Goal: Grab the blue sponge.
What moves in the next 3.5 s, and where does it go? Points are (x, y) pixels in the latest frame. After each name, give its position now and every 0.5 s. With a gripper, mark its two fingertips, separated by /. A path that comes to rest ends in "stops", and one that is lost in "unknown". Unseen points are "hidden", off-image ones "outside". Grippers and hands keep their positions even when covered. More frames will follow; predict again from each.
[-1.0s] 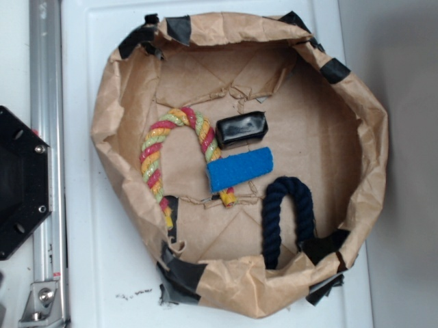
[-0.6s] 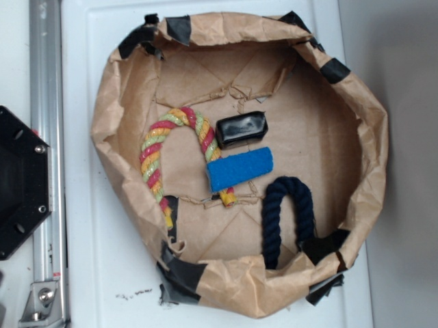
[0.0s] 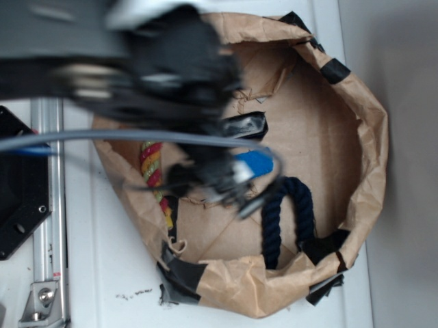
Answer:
blue sponge: (240, 169) (240, 169) (242, 166) (246, 159) hidden (245, 164) (253, 163) (255, 161)
black robot gripper: (192, 113)/(209, 171) (220, 127)/(236, 190) (230, 140)/(244, 197) (233, 138)/(246, 192) (222, 120)/(240, 179) (241, 127)/(258, 184) (246, 130)/(265, 187) (246, 128)/(266, 184)

